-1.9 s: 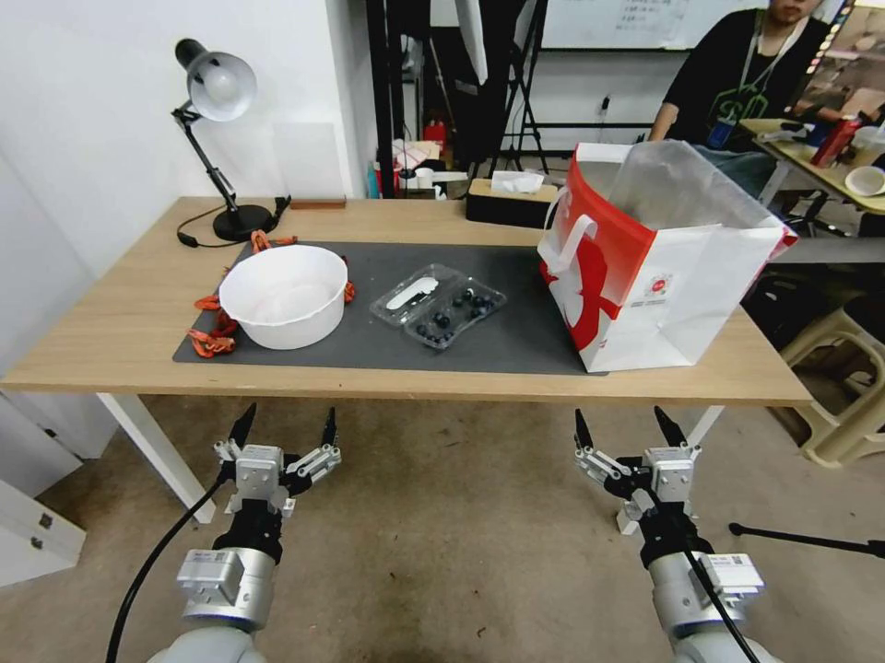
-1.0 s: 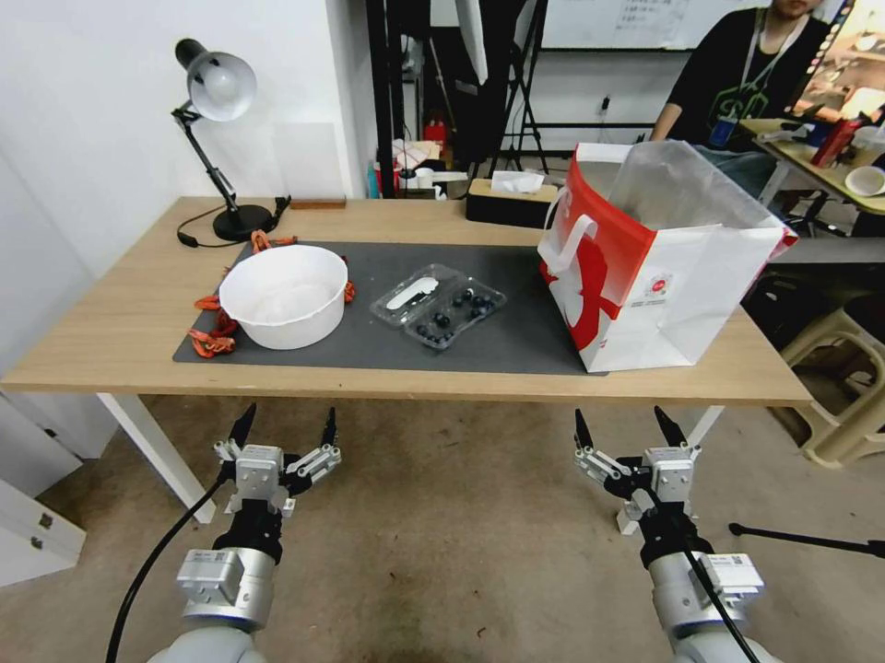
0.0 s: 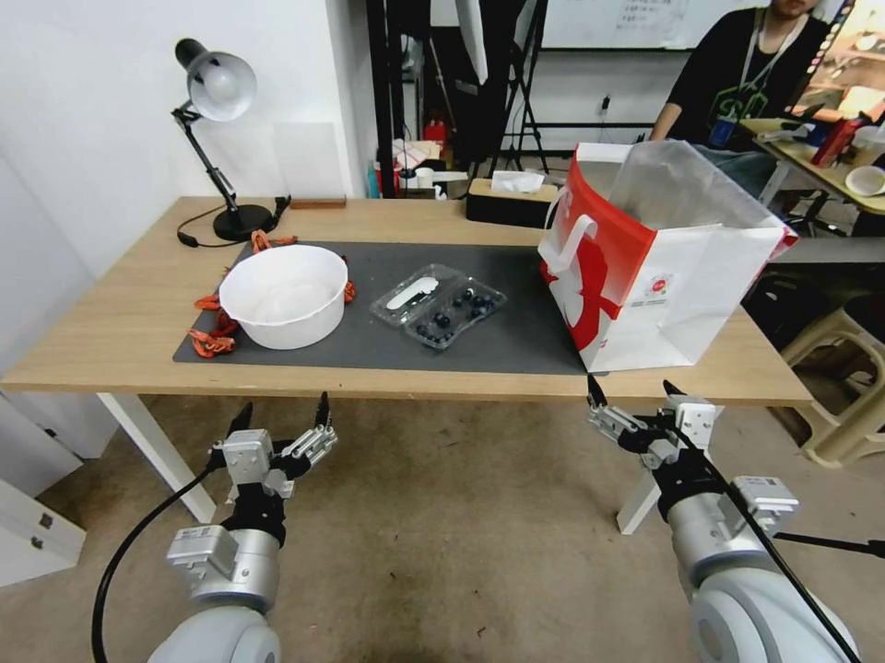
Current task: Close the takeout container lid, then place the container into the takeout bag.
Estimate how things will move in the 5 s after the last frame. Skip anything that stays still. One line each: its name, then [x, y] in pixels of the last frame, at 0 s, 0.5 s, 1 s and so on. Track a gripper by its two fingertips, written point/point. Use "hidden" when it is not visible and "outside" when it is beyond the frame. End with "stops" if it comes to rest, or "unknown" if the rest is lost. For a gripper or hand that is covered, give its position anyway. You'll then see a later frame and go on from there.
robot's left gripper: [255, 405]/[326, 395] [253, 405]/[324, 395] [241, 409]/[314, 399] stops
robot's right gripper: [664, 381]/[591, 376] [593, 351]/[531, 348] [516, 331]/[459, 331] [494, 329]/[439, 329] [498, 333]/[443, 333] [511, 341]/[456, 339] [538, 342]/[482, 339] [555, 337]/[499, 332] [546, 305]/[489, 300] [630, 322]/[546, 331] [625, 401]/[543, 406]

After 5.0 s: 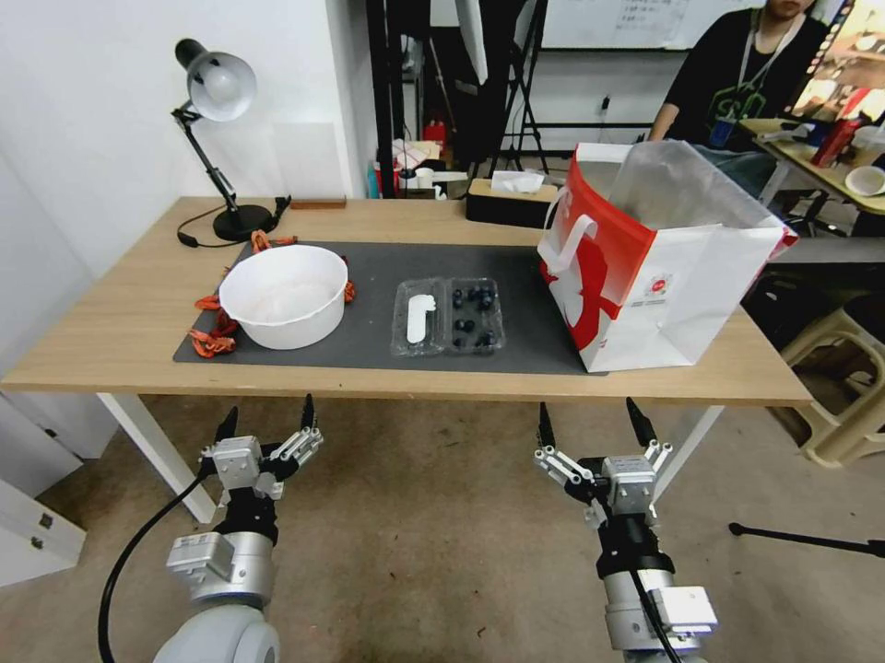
clear plastic blueberry container: [448, 316] [448, 316] [448, 316] [448, 316] [448, 316] [447, 315] [452, 308] [460, 301] [467, 304] stops
robot's left gripper: [239, 409]/[310, 397] [264, 395]/[330, 384] [365, 373]/[403, 348] [433, 367]/[456, 324] [436, 362]/[457, 317] [428, 354]/[447, 308] [422, 330]/[453, 296] [427, 303]/[463, 274] [449, 294]/[471, 267] [467, 298]/[471, 290] [478, 313]/[478, 312]
robot's right gripper: [625, 401]/[543, 406] [620, 404]/[540, 407] [615, 402]/[536, 405] [624, 406]/[545, 406] [634, 401]/[554, 400] [639, 398]/[558, 396] [639, 400]/[558, 397] stops

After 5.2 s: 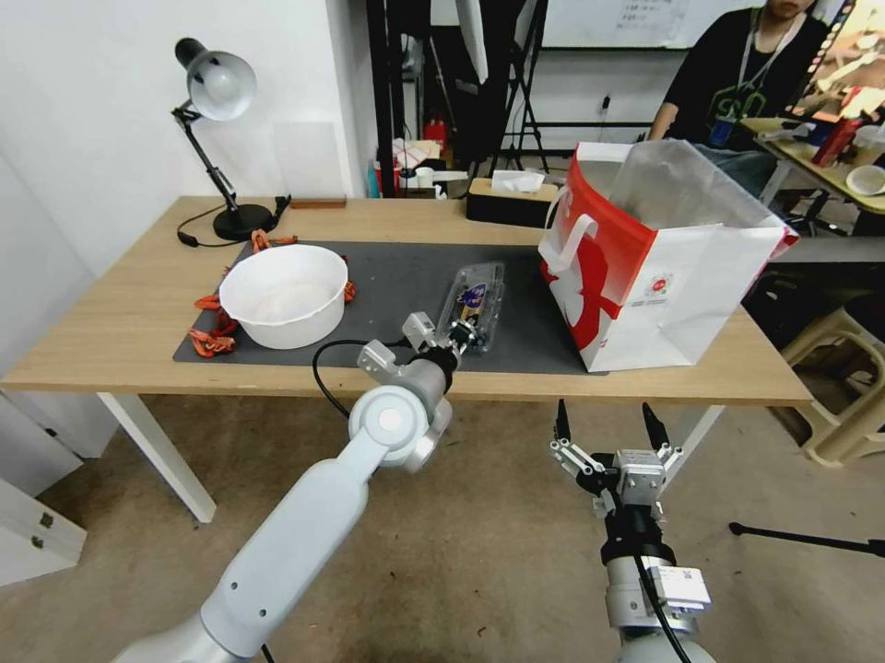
clear plastic blueberry container: [470, 307] [471, 308] [471, 308] [472, 309] [472, 310] [473, 312] [473, 313] [474, 314] [474, 314] [475, 305] [487, 266]
robot's left gripper: [479, 318]/[479, 318] [477, 328]/[477, 328] [479, 328]/[479, 327] [476, 327]/[476, 327] [474, 327]/[474, 327] [473, 329]/[473, 328] [467, 325]/[468, 325] [403, 304]/[420, 301] [318, 334]/[372, 336] [274, 382]/[338, 382] [268, 394]/[332, 393]
robot's right gripper: [643, 405]/[562, 402] [642, 402]/[562, 399] [641, 374]/[570, 365] [567, 338]/[519, 316] [524, 323]/[481, 301] [500, 320]/[476, 307] [486, 319]/[485, 319] [485, 321]/[485, 321] [486, 320]/[485, 320] [487, 317]/[487, 317] [493, 265]/[493, 265]

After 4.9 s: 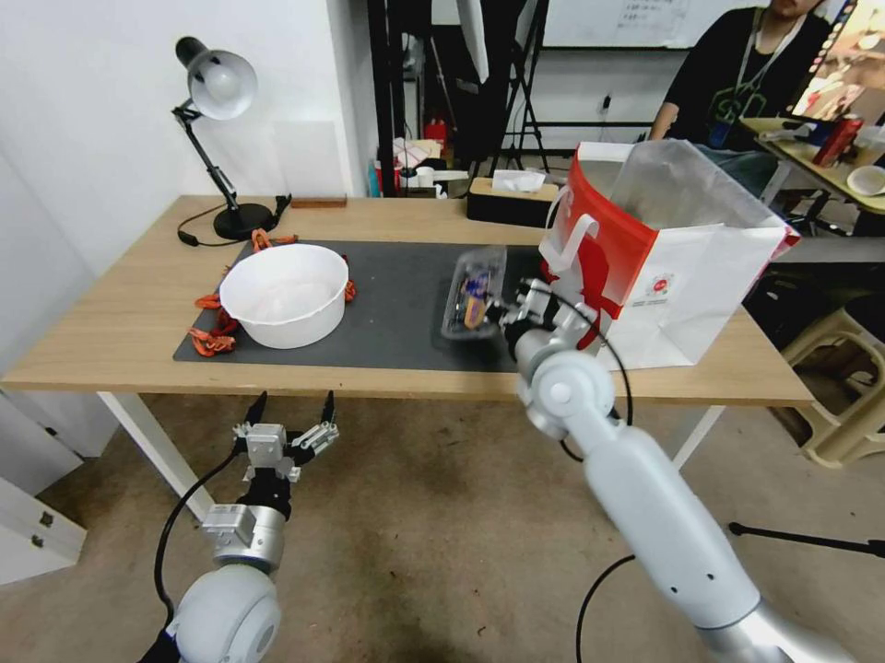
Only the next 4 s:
clear plastic blueberry container: [476, 293] [534, 159] [679, 127] hidden hidden hidden hidden hidden hidden
robot's right gripper: [488, 295]/[488, 295] [568, 149]/[568, 149] [706, 135]/[706, 134] [729, 185]/[701, 168] [705, 121]/[664, 87] [627, 232]/[551, 254] [628, 352]/[550, 363] [621, 390]/[547, 394] [622, 389]/[549, 393]

